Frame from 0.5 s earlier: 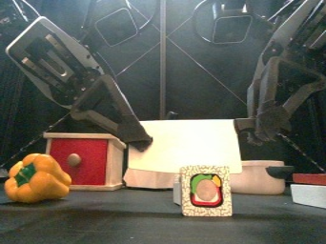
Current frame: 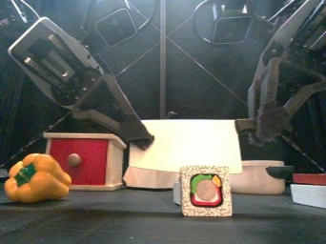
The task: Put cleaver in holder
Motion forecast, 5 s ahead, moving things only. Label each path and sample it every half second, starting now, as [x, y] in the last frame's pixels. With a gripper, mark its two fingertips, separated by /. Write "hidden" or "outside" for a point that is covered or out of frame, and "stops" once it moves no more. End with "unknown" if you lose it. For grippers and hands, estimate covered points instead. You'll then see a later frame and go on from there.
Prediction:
cleaver with black handle: [194, 144] [193, 126] [193, 108] [190, 97] [185, 87] [184, 88] [183, 107] [183, 115] [182, 116] [181, 117] [179, 118]
left gripper: [149, 145]/[152, 139] [146, 114]/[147, 113] [144, 83]/[142, 87] [143, 88]/[141, 92] [143, 108]/[140, 111] [151, 126]/[146, 128] [151, 132]/[146, 134] [150, 134]/[144, 137] [150, 134]/[144, 137] [139, 125]/[134, 128] [127, 114]/[122, 117]
right gripper: [266, 139]/[254, 141] [259, 121]/[249, 123] [253, 103]/[244, 105] [235, 90]/[228, 90] [214, 77]/[209, 75] [210, 75]/[206, 74] [208, 91]/[203, 89] [208, 99]/[203, 98] [204, 100]/[199, 98] [200, 100]/[195, 98] [197, 100]/[191, 98]

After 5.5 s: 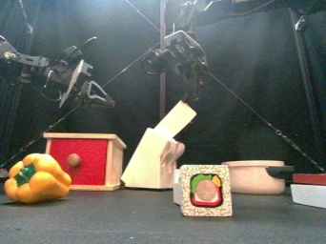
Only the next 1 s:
cleaver with black handle: [177, 119] [171, 124] [151, 140]
right gripper: [193, 100]/[187, 98] [183, 105]/[177, 104] [181, 109]/[171, 107]

